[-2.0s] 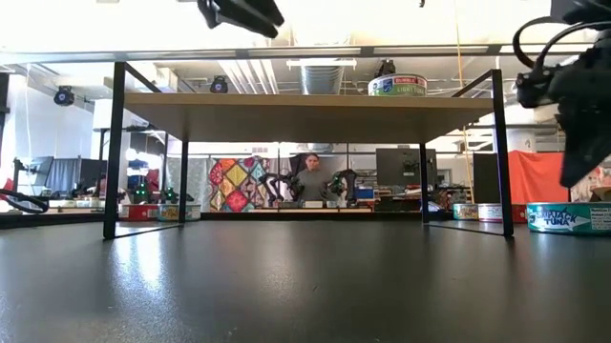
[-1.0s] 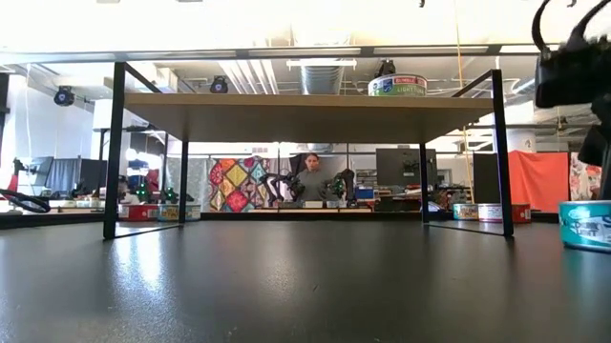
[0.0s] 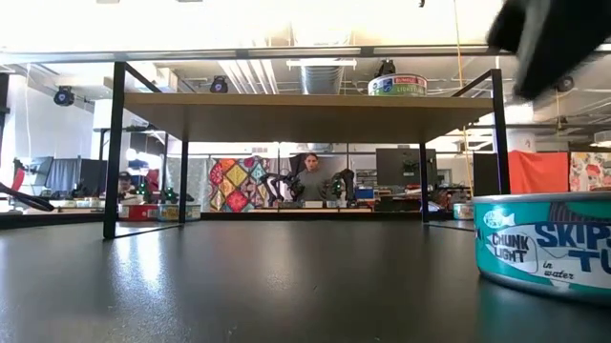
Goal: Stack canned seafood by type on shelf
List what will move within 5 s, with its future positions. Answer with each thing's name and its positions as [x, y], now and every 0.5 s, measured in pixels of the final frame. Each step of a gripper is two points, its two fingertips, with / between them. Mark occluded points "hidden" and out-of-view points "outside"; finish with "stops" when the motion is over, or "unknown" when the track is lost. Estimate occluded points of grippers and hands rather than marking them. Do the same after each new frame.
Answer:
teal skipjack tuna can: [575, 247] [575, 247] [575, 247] [575, 247] [552, 246] [536, 246] [546, 245] [556, 244] [564, 243] [557, 198] [501, 28]
left gripper: outside outside [189, 0]/[153, 8] [202, 46]/[158, 48] [259, 166]/[227, 151] [321, 265]/[298, 238] [411, 277]/[378, 261] [468, 285]/[426, 274] [476, 284]/[427, 273] [481, 283]/[429, 270] outside
right gripper: [526, 97]/[517, 92] outside outside outside outside [609, 272]/[559, 240] [609, 276]/[537, 248] [609, 278]/[524, 252] [609, 277]/[526, 252] [602, 230]/[519, 208] [551, 52]/[481, 43]

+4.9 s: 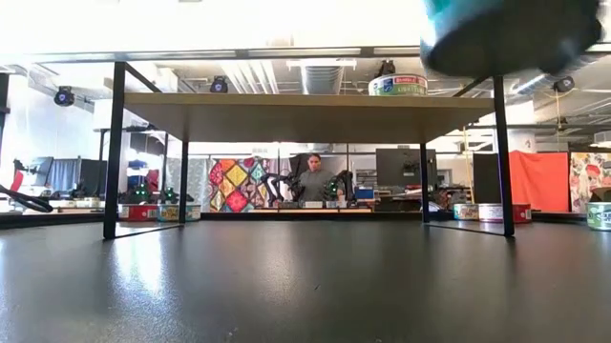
teal skipjack tuna can: [511, 25] [463, 39] [422, 55] [413, 77] [414, 78] [419, 80] [427, 82] [431, 84] [430, 83] [428, 84] [422, 86]
left gripper: outside outside outside [406, 15]/[386, 17] [427, 53]/[398, 62] [436, 71]/[403, 81] [437, 74]/[404, 83] [436, 77]/[404, 85] [433, 78]/[403, 87] [430, 79]/[401, 89] [425, 82]/[398, 90]
right gripper: [565, 52]/[487, 43] [495, 51]/[455, 42] [435, 57]/[427, 48] [423, 87]/[417, 77] [424, 87]/[418, 79] [430, 89]/[423, 80] [439, 92]/[430, 83] [449, 90]/[437, 80] [458, 82]/[443, 72] [466, 72]/[452, 61] [471, 60]/[466, 46]

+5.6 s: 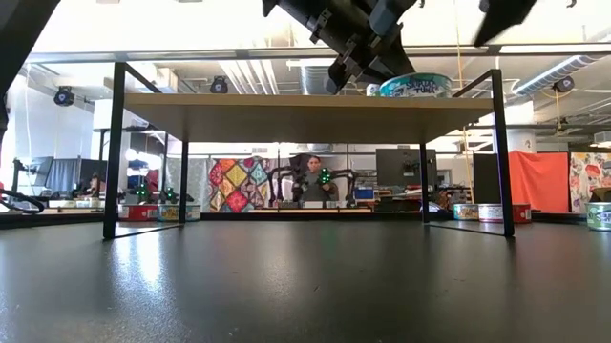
teal skipjack tuna can: hidden hidden hidden hidden hidden hidden [603, 234] [556, 241] [527, 245] [527, 245] [509, 243]
left gripper: [420, 86]/[395, 91] [410, 59]/[388, 62] [400, 33]/[380, 32] [390, 7]/[372, 2] [330, 4]/[324, 3] [200, 0]/[190, 13] [135, 71]/[125, 74] [170, 63]/[136, 64] [214, 77]/[170, 88] [270, 126]/[238, 165] [362, 258]/[314, 253]
right gripper: [477, 45]/[483, 29] outside outside outside outside outside [609, 200]/[609, 195] [586, 100]/[581, 95] [581, 79]/[564, 73] [606, 176]/[567, 171] [609, 256]/[514, 229]

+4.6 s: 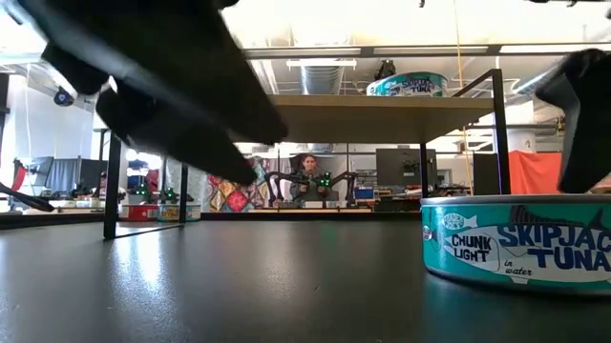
teal skipjack tuna can: [527, 245] [505, 242] [436, 245] [428, 247] [424, 246] [419, 245] [415, 245] [408, 244] [411, 244] [409, 240] [430, 137]
left gripper: [281, 136]/[251, 180] [382, 289]/[329, 272] [345, 280]/[320, 272] [342, 286]/[323, 274] [346, 290]/[327, 276] [351, 293]/[332, 276] [354, 293]/[335, 276] [355, 293]/[336, 276] [361, 292]/[340, 276] [370, 291]/[346, 275] [358, 109]/[337, 131]
right gripper: [609, 195]/[567, 191] [609, 272]/[501, 238] [497, 273]/[463, 248] [464, 284]/[447, 250] [459, 285]/[444, 250] [453, 285]/[439, 249] [446, 284]/[434, 248] [435, 283]/[427, 248] [439, 283]/[429, 248] [426, 281]/[412, 238] [463, 147]/[438, 140]

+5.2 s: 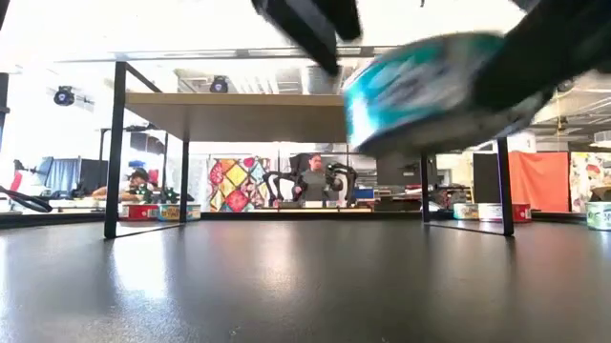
teal skipjack tuna can: [439, 96] [435, 68] [431, 41] [421, 41] [410, 57] [406, 63] [401, 65] [400, 64] [406, 64] [417, 65] [421, 65]
left gripper: [353, 36]/[334, 73] [359, 21]/[343, 48] [365, 6]/[352, 23] [358, 0]/[342, 13] [356, 3]/[334, 21] [381, 18]/[356, 40] [394, 34]/[367, 49] [408, 42]/[386, 52] [409, 51]/[392, 56] [417, 55]/[398, 61] [418, 55]/[399, 62]
right gripper: [477, 93]/[449, 100] [460, 64]/[450, 75] [443, 35]/[452, 50] [429, 37]/[451, 51] [419, 58]/[448, 71] [412, 67]/[445, 81] [405, 70]/[440, 83] [403, 70]/[438, 83] [410, 70]/[443, 81] [432, 71]/[451, 76] [452, 81]/[455, 71]

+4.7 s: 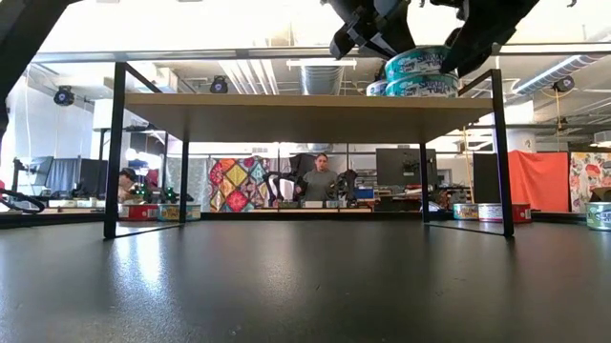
left gripper: [418, 55]/[399, 62] [418, 55]/[399, 62] [419, 53]/[402, 59] outside outside outside outside outside outside [262, 26]/[254, 26] [189, 19]/[180, 19]
right gripper: [442, 71]/[453, 74] [459, 89]/[457, 69] [453, 54]/[448, 51] [440, 66]/[432, 64] [428, 77]/[417, 76] [424, 82]/[412, 80] [447, 66]/[435, 64] [471, 12]/[464, 8] outside outside outside

